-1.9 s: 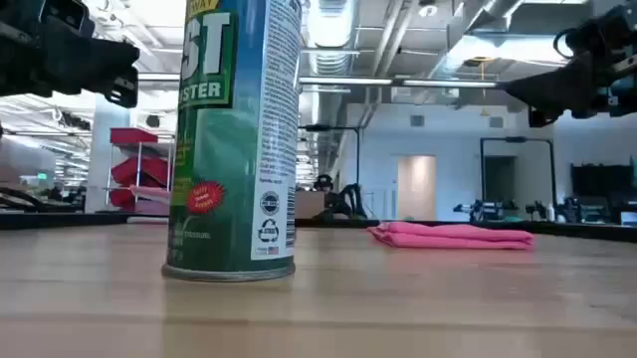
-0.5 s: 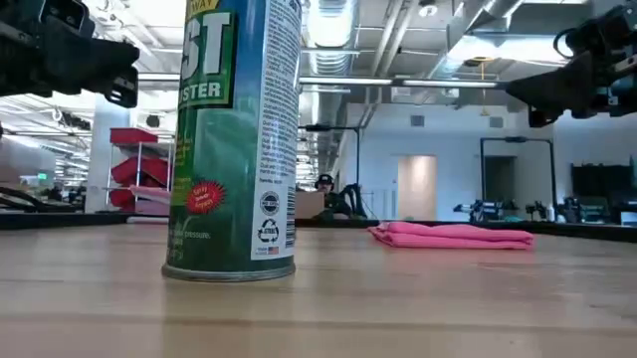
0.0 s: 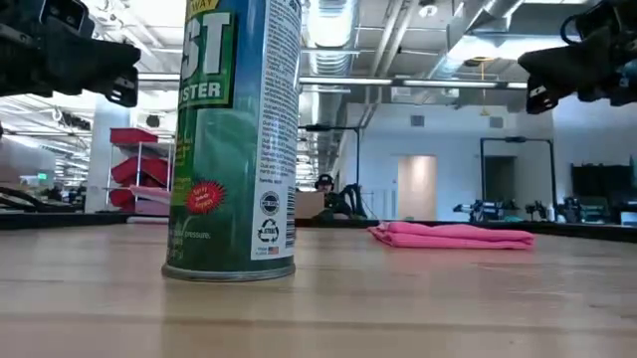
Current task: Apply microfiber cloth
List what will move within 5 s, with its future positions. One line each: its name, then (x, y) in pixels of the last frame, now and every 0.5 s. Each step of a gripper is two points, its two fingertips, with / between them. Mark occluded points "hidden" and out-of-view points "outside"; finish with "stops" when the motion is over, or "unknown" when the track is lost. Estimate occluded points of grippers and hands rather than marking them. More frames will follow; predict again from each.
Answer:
pink microfiber cloth: (453, 236) (453, 236) (453, 236) (453, 236) (453, 236) (453, 236) (453, 236) (455, 236) (462, 238) (490, 243) (519, 248)
right gripper: (518, 61)/(520, 60) (486, 89)/(488, 88) (454, 118)/(457, 116) (421, 176)/(425, 174) (430, 203)/(434, 202) (446, 216)/(450, 215) (457, 230)/(461, 228) (461, 230)/(465, 228) (471, 232)/(477, 230) (509, 236)/(516, 234) (547, 240)/(555, 238)

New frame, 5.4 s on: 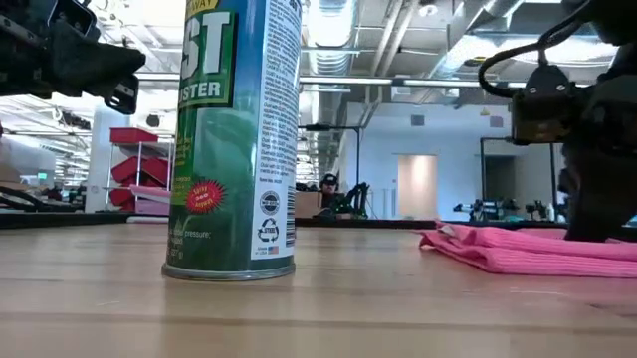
black smartphone: hidden hidden hidden hidden hidden hidden (282, 235) (287, 237) (293, 238) stops
left gripper: (145, 59)/(143, 57) (146, 60)/(144, 58) (180, 110)/(178, 103) (214, 161)/(211, 149) (227, 200)/(227, 185) (231, 227)/(234, 211) (243, 230)/(247, 219) (247, 226)/(249, 216) (250, 221)/(252, 212) stops
right gripper: (577, 244)/(586, 242) (494, 192)/(499, 188) (431, 197)/(440, 198) (369, 202)/(381, 209) (343, 206)/(357, 213) (344, 210)/(358, 213) (353, 218)/(361, 216) (347, 210)/(357, 212) (342, 206)/(347, 209) (330, 189)/(335, 210) (337, 206)/(348, 220)

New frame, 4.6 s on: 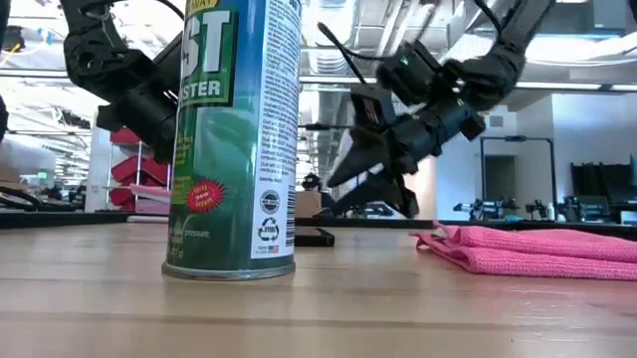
black smartphone: (295, 238) (295, 238) (295, 238) (295, 238) (295, 238) (295, 238) (293, 235) (267, 232) hidden hidden (251, 239)
left gripper: (251, 220)/(253, 212) (251, 220)/(253, 212) (249, 221)/(251, 213) (249, 222)/(251, 214) (249, 222)/(251, 214) (249, 222)/(251, 214) (265, 227)/(267, 217) (247, 229)/(261, 219) (225, 222)/(244, 213) (200, 235)/(227, 224) (199, 243)/(226, 232)
right gripper: (327, 185)/(332, 211) (339, 211)/(352, 223) (327, 202)/(339, 219) (326, 208)/(340, 227) (334, 224)/(348, 240) (326, 221)/(340, 238) (309, 214)/(322, 232) (311, 218)/(324, 236) (311, 219)/(324, 236) (302, 220)/(316, 235) (294, 214)/(310, 234)

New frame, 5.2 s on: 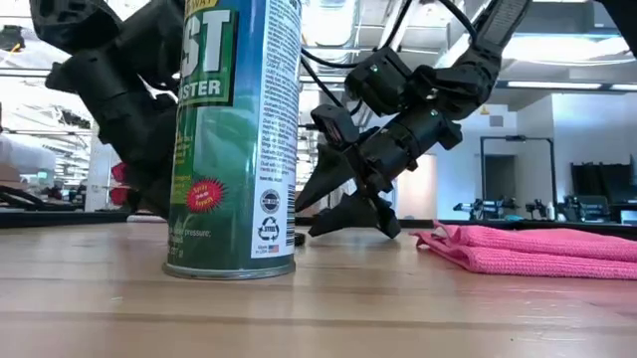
black smartphone: (251, 239) (254, 238) (256, 238) (259, 238) (260, 238) (261, 238) (265, 238) (273, 237) (281, 237) stops
right gripper: (294, 210)/(310, 234) (281, 204)/(295, 230) (269, 198)/(280, 226) (259, 194)/(269, 223) (260, 196)/(272, 223) (260, 199)/(274, 224) (270, 204)/(283, 225) (292, 215)/(303, 227) (314, 226)/(322, 230) (304, 216)/(316, 226) (298, 215)/(314, 226)

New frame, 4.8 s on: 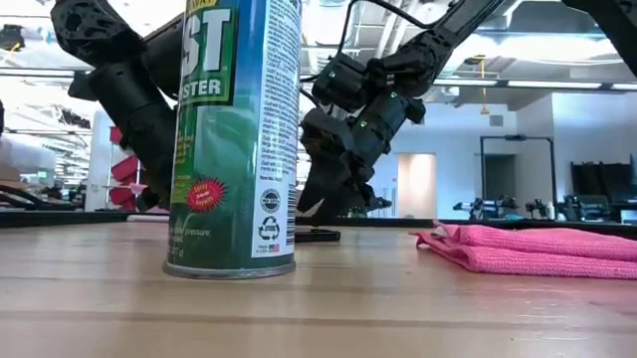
black smartphone: (281, 237) (281, 237) (281, 237) (285, 237) (283, 237) (280, 238) hidden (240, 239) (260, 238) (272, 237) (273, 237)
left gripper: (215, 237)/(233, 228) (215, 237)/(233, 228) (229, 237)/(243, 228) (240, 235)/(250, 226) (245, 236)/(253, 223) (248, 235)/(255, 218) (250, 232)/(257, 213) (241, 231)/(249, 211) (228, 231)/(237, 209) (223, 232)/(234, 209) (228, 235)/(239, 210)
right gripper: (299, 210)/(312, 224) (297, 223)/(317, 230) (293, 221)/(312, 230) (293, 221)/(313, 230) (293, 221)/(314, 231) (277, 221)/(298, 230) (268, 225)/(284, 229) (291, 231)/(301, 232) (302, 226)/(309, 228) (326, 228)/(333, 228) (337, 238)/(343, 238)

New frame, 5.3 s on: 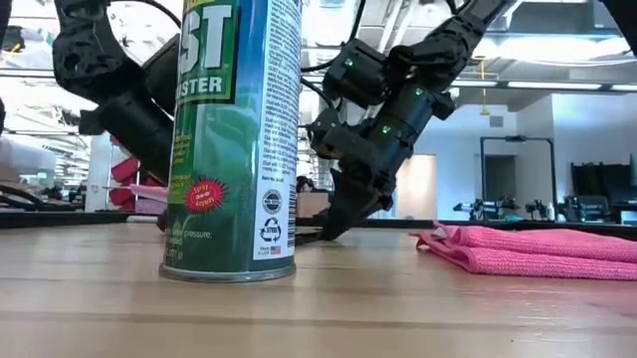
black smartphone: (271, 237) (274, 236) (297, 226) (310, 219) (309, 219) (311, 218) (314, 217) (317, 216) (295, 226) (273, 236) (265, 240)
left gripper: (239, 238)/(249, 213) (252, 236)/(258, 216) (273, 225)/(276, 209) (281, 217)/(282, 202) (277, 217)/(279, 201) (275, 215)/(277, 200) (274, 214)/(276, 200) (273, 213)/(275, 199) (245, 222)/(254, 198) (218, 232)/(233, 198) (219, 236)/(235, 198)

